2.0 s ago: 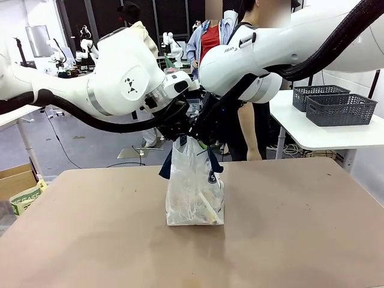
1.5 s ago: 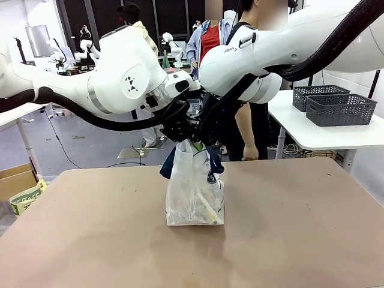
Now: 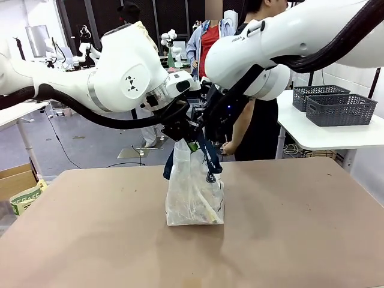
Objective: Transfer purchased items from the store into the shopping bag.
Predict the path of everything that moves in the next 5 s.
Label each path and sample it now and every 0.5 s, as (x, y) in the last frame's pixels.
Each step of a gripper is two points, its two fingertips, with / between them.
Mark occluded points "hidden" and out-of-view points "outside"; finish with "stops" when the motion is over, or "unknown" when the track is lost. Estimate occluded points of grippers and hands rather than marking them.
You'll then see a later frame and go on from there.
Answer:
white shopping bag with navy handles: (194, 181) (196, 176) (196, 176) (196, 176) (196, 176) (196, 176) (195, 176) (189, 171) (160, 167) (114, 160) (67, 166)
robot's left gripper: (196, 150)/(195, 150) (197, 151)/(196, 151) (197, 150)/(196, 150) (197, 150)/(196, 150) (197, 150)/(196, 150) (197, 150)/(196, 150) (197, 150)/(196, 150) (188, 144)/(187, 144) (156, 128)/(155, 128) (107, 123)/(106, 123) (58, 135)/(57, 135)
robot's right gripper: (206, 140)/(194, 138) (226, 140)/(203, 135) (248, 146)/(226, 145) (273, 147)/(264, 155) (269, 116)/(257, 124) stops

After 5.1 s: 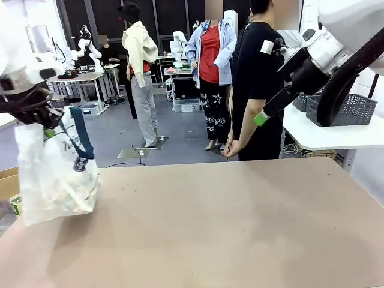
white shopping bag with navy handles: (57, 167) (44, 170) (49, 177) (50, 178) stops
robot's left gripper: (49, 135)/(48, 135) (33, 136)/(32, 136) (41, 149)/(40, 149) (42, 151)/(41, 150) (42, 151)/(41, 150) (42, 151)/(41, 150) (49, 154)/(34, 150) (52, 147)/(23, 140) (54, 141)/(22, 133) (72, 126)/(47, 116) (101, 116)/(90, 105)

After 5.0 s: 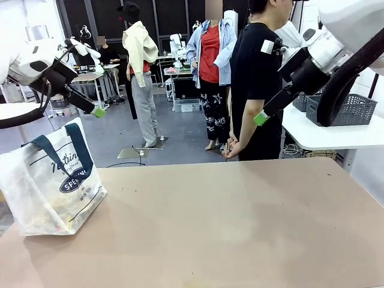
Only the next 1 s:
robot's left gripper: (101, 116)/(90, 105) (114, 125)/(108, 115) (118, 129)/(111, 118)

